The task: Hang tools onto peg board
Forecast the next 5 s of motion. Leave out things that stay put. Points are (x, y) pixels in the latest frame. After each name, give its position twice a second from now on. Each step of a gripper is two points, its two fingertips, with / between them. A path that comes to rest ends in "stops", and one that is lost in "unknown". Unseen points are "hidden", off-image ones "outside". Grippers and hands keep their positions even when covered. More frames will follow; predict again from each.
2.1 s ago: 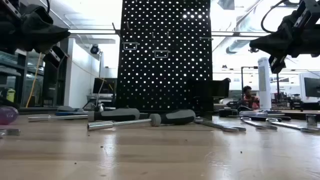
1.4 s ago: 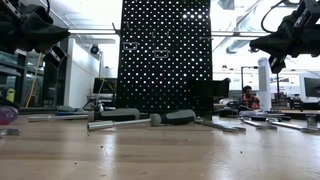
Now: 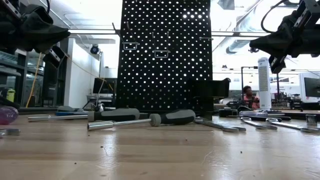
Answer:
chrome socket: (311, 120) (311, 120) (311, 120) (311, 120) (311, 120) (311, 120) (314, 120) (314, 120) (313, 120) (312, 120) (304, 113)
robot's right gripper: (250, 45)/(250, 45) (254, 22)/(254, 22) outside outside (311, 90)/outside (307, 108)/(303, 105) (306, 123)/(303, 117) (311, 121)/(313, 116) (308, 118)/outside (302, 120)/(317, 120) (309, 126)/(313, 125)

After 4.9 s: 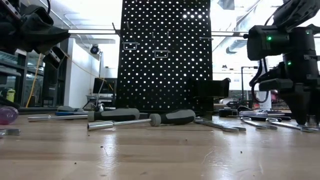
chrome socket: (311, 120) (277, 83) (217, 57) hidden hidden hidden hidden hidden hidden hidden hidden
robot's right gripper: (306, 126)/(315, 126) (263, 81)/(266, 82) (210, 60)/(212, 62) (218, 57)/(229, 64) outside outside outside outside outside outside (289, 93)/(293, 93)

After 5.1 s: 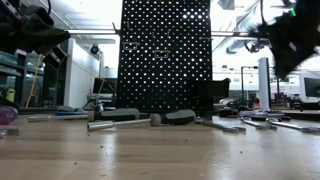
robot's right gripper: (269, 73)/(273, 74) (211, 56)/(213, 57) (202, 62)/(211, 66) (275, 76)/(281, 78) outside outside outside outside (239, 69)/(242, 70) (210, 67)/(219, 71) (287, 79)/(296, 80)

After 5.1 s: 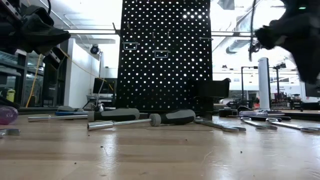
robot's right gripper: (310, 84)/(319, 86) outside outside outside (243, 62)/(245, 63) (207, 61)/(216, 65) (307, 76)/(311, 78) outside outside outside (222, 67)/(224, 68)

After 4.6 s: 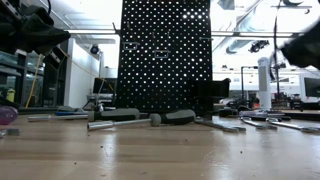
robot's right gripper: outside (213, 66)/(216, 67) (206, 64)/(215, 72) outside outside outside outside (218, 71)/(219, 72) (214, 71)/(223, 79) outside outside

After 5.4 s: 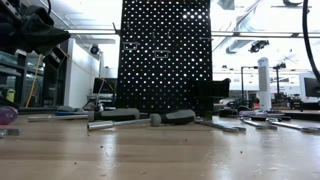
long metal socket: hidden hidden hidden (237, 46) (212, 78) hidden hidden hidden hidden hidden hidden
robot's right gripper: outside outside outside (225, 50)/(227, 51) (204, 75)/(211, 79) (247, 79)/(255, 82) outside outside outside (256, 78)/(259, 79) (204, 69)/(212, 75)

